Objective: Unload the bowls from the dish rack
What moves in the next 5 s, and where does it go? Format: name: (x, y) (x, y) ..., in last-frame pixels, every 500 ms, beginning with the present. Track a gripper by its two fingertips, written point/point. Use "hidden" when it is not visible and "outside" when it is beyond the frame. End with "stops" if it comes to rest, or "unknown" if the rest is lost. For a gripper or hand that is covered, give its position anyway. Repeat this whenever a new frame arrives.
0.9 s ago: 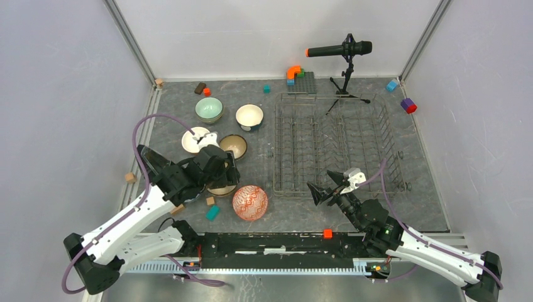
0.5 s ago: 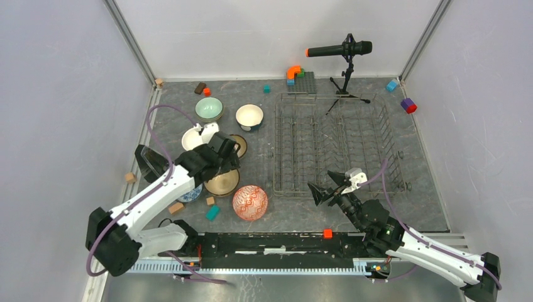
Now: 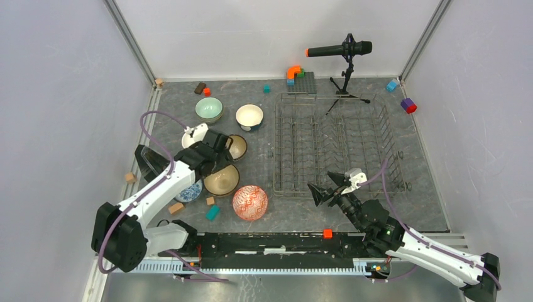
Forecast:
large tan bowl: (222, 179) (222, 179) (222, 179) (222, 179) (222, 179) (222, 179) (222, 179) (221, 179) (218, 174) (217, 169) (220, 169)
robot's left gripper: (214, 167)/(228, 160) (214, 158)/(228, 150) (217, 153)/(226, 149) (221, 147)/(225, 145) (220, 143)/(227, 140) (213, 165)/(231, 157) (220, 180)/(239, 174) (229, 176)/(239, 172) (234, 169)/(237, 169) (234, 164)/(234, 164) (235, 164)/(238, 163)

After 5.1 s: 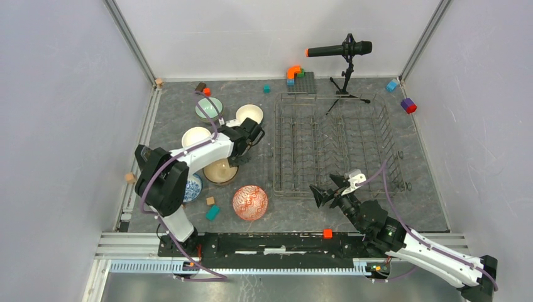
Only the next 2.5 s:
robot's left gripper: (235, 165)/(240, 163) (228, 165)/(246, 159) (211, 131)/(236, 128) (191, 135)/(213, 124) (206, 124)/(230, 117) (214, 134)/(239, 132)
robot's right gripper: (310, 185)/(328, 175) (310, 185)/(328, 174) (318, 159)/(341, 150) (302, 131)/(331, 124) (352, 121)/(378, 127) (355, 140)/(379, 147)

